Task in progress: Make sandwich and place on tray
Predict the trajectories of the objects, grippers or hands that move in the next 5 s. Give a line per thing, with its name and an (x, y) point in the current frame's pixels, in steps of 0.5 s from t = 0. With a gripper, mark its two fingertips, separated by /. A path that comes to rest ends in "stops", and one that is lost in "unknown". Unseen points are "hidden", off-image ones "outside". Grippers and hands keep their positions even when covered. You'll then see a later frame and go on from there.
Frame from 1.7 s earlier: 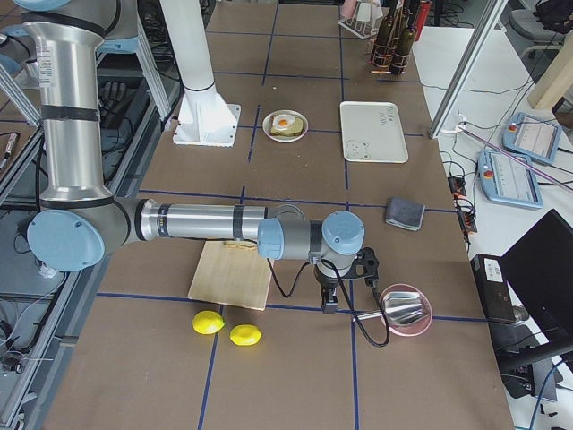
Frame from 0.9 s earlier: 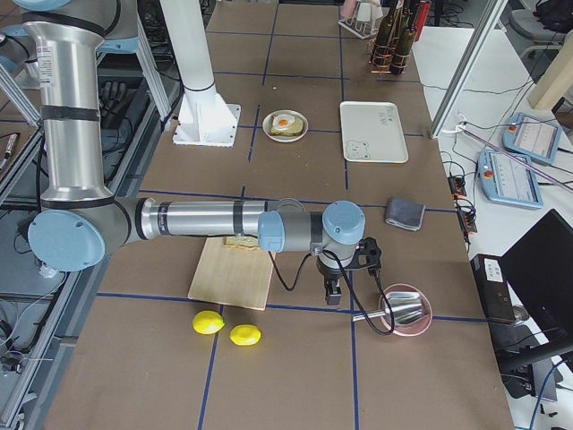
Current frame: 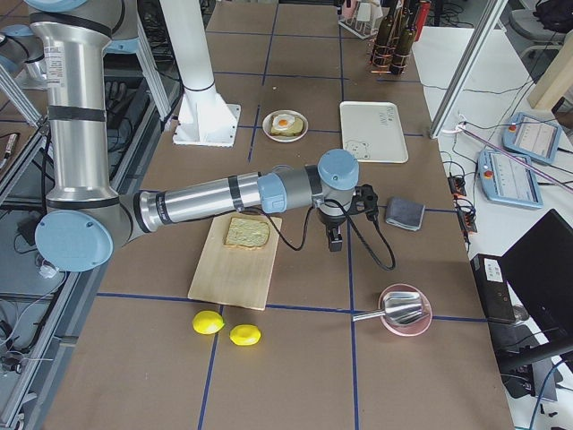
robot's left gripper: (346, 10)/(337, 16) (344, 27)/(336, 33) (335, 42)/(332, 47) (331, 50)/(328, 55) stops
robot's right gripper: (326, 218)/(332, 247) (314, 203)/(315, 229) (290, 211)/(288, 236) (260, 220)/(257, 244) (246, 230)/(241, 254) (244, 235)/(240, 259) (244, 239)/(241, 254) stops

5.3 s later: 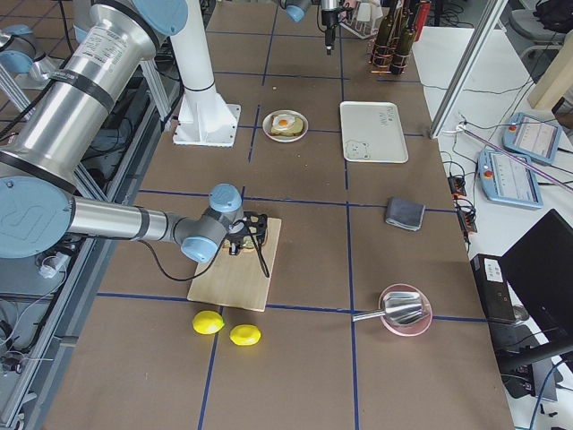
plain bread slice: (245, 235) (253, 217) (260, 200) (269, 180) (291, 145) (309, 115) (301, 118) (293, 121) (287, 123) stops
robot's left gripper: (330, 51)/(327, 56) (331, 51)/(328, 56) (331, 51)/(328, 56) (331, 51)/(328, 56) (331, 51)/(328, 56) (331, 52)/(328, 56) (331, 51)/(328, 56) (331, 51)/(328, 56) (331, 53)/(328, 58) (321, 70)/(320, 75) (302, 90)/(302, 96)
robot's right gripper: (240, 245)/(240, 248) (243, 240)/(242, 242) (251, 217)/(251, 219) (267, 190)/(266, 192) (298, 147)/(298, 149) (301, 118)/(301, 119) (285, 114)/(285, 115) (284, 121)/(283, 122) (289, 116)/(287, 130) (307, 114)/(303, 133) (318, 135)/(319, 152)

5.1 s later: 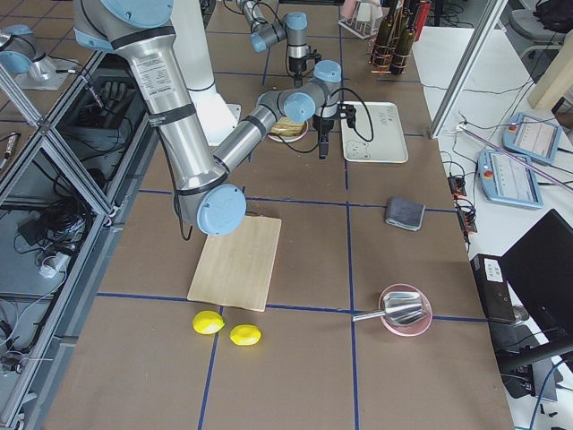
plain bread slice: (287, 123) hidden hidden (286, 120) (291, 115) (305, 109) (325, 105) (357, 110) (374, 115) (378, 120) (380, 122)
round white plate: (286, 126) (286, 126) (286, 126) (285, 126) (289, 123) (303, 116) (322, 113) (355, 118) (372, 123) (375, 127) (376, 127)
bread slice with fried egg: (286, 125) hidden hidden hidden hidden hidden (322, 113) (354, 117) (370, 122) (373, 126) (373, 127)
robot's left gripper: (297, 94)/(297, 101) (286, 106)/(285, 110) (284, 110)/(283, 113) (282, 114)/(281, 116) (282, 112)/(282, 113) (293, 103)/(293, 103) (313, 101)/(313, 101) (340, 108)/(341, 108) (355, 114)/(355, 114) (355, 114)/(357, 114) (344, 99)/(354, 101)
robot's right gripper: (319, 141)/(321, 158) (324, 155)/(328, 174) (325, 160)/(329, 181) (326, 165)/(330, 186) (328, 169)/(332, 191) (328, 179)/(333, 201) (323, 216)/(331, 240) (311, 241)/(317, 269) (310, 245)/(315, 274) stops

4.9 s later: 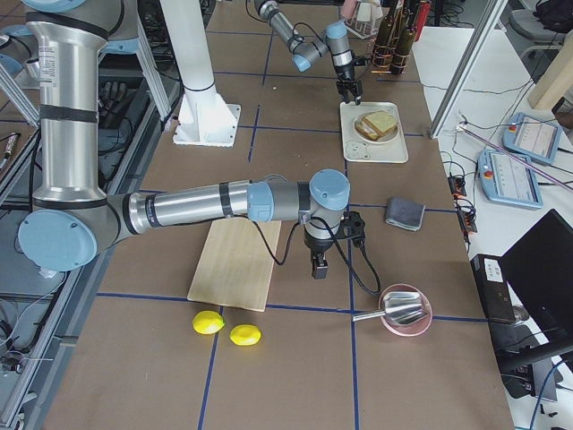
robot's left gripper: (347, 105)/(356, 106) (340, 79)/(347, 83) (344, 47)/(342, 55) (348, 27)/(342, 38) (348, 23)/(343, 34) (342, 0)/(335, 10) outside outside stops
robot's right gripper: (311, 245)/(315, 274) (312, 246)/(317, 275) (313, 246)/(317, 275) (314, 245)/(318, 275) (316, 245)/(320, 275) (316, 247)/(320, 277) (314, 245)/(317, 276) (309, 256)/(309, 288) (308, 264)/(307, 296) stops

